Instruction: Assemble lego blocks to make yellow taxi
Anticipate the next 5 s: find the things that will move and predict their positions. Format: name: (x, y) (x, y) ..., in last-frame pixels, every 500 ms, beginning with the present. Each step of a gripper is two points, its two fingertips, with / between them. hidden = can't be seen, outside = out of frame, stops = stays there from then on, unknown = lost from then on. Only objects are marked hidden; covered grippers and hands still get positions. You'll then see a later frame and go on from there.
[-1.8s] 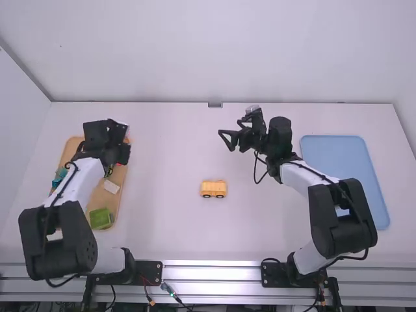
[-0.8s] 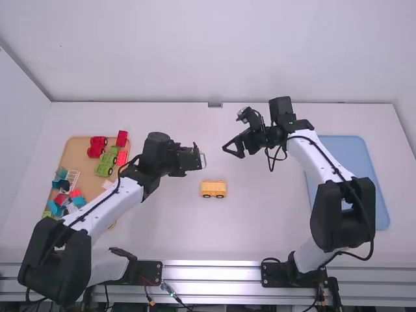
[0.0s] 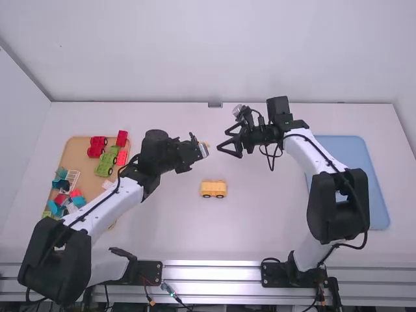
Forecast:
yellow cab block: (203, 146) (210, 158) (213, 161) (216, 163) (216, 164) (217, 164) (217, 164) (221, 162) (225, 159) (227, 163) (229, 171)
robot's left gripper: (199, 144)/(201, 149) (207, 154)/(208, 159) (211, 154)/(211, 160) (213, 159)/(212, 164) (214, 159)/(213, 164) (216, 160)/(214, 164) (216, 157)/(214, 167) (209, 146)/(208, 173) (194, 133)/(199, 162) (209, 143)/(206, 167) (201, 141)/(198, 166)
robot's right gripper: (218, 147)/(225, 133) (221, 153)/(230, 146) (210, 165)/(219, 157) (212, 164)/(220, 160) (210, 168)/(218, 164) (212, 168)/(217, 165) (213, 167)/(217, 165) (220, 163)/(225, 160) (229, 163)/(232, 157) (228, 166)/(229, 159) (232, 171)/(233, 163)

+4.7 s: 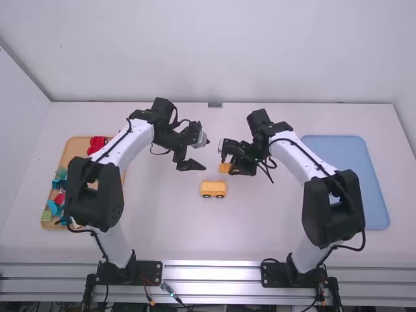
yellow cab block: (226, 168) (231, 174) (242, 185) (243, 187) (244, 189) (237, 183) (224, 182) (222, 182) (220, 183) (219, 185) (218, 186)
robot's left gripper: (209, 143)/(205, 168) (194, 140)/(193, 164) (190, 141)/(193, 164) (189, 141)/(194, 163) (190, 143)/(194, 165) (200, 164)/(202, 189) (211, 179)/(210, 203) (216, 178)/(216, 200) (215, 181)/(215, 198) stops
robot's right gripper: (230, 172)/(231, 165) (234, 178)/(235, 171) (245, 189)/(246, 182) (247, 197)/(247, 190) (247, 193)/(247, 186) (241, 187)/(240, 180) (229, 186)/(228, 179) (227, 186)/(226, 179) (224, 186)/(224, 179) (220, 188)/(220, 181) (218, 191)/(218, 183)

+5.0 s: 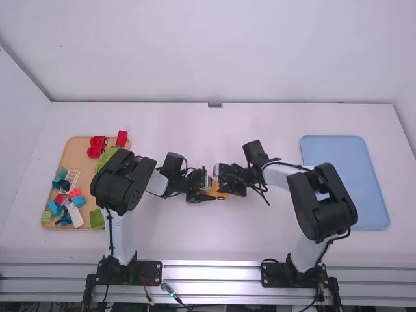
robot's left gripper: (215, 184)/(215, 198) (215, 184)/(215, 198) (215, 184)/(215, 197) (215, 184)/(215, 197) (215, 184)/(215, 198) (215, 184)/(215, 198) (215, 183)/(215, 197) (215, 183)/(215, 197) (215, 183)/(215, 197) (215, 180)/(215, 201) (206, 176)/(209, 199)
robot's right gripper: (218, 191)/(218, 183) (218, 191)/(218, 184) (217, 191)/(217, 184) (217, 191)/(218, 184) (218, 192)/(218, 184) (217, 191)/(218, 183) (217, 190)/(218, 182) (218, 191)/(218, 181) (217, 192)/(217, 179) (220, 193)/(222, 169) (222, 192)/(224, 167)

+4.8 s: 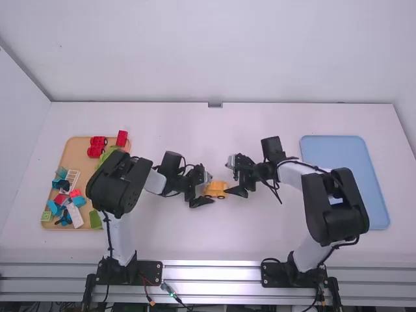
yellow wheeled car base: (215, 190) (215, 189) (215, 189) (216, 187) (259, 182) (311, 174) (332, 176) (332, 181) hidden hidden hidden
yellow cab block: (218, 186) (217, 185) (216, 184) (217, 182) (261, 178) (315, 172) (336, 174) (336, 178) hidden hidden hidden
robot's left gripper: (212, 178)/(214, 201) (197, 164)/(202, 189) (170, 143)/(183, 167) (170, 143)/(183, 167) (165, 137)/(179, 161) (162, 130)/(178, 153) (162, 129)/(178, 153) (158, 122)/(178, 142) (140, 124)/(170, 137) (117, 137)/(145, 142) (122, 163)/(138, 164)
robot's right gripper: (224, 191)/(225, 166) (214, 199)/(216, 175) (208, 195)/(209, 179) (207, 193)/(208, 180) (253, 163)/(260, 151) (321, 156)/(337, 152) (318, 165)/(341, 163) (317, 143)/(343, 141) (289, 133)/(319, 125) (290, 127)/(319, 120) (302, 130)/(322, 130)

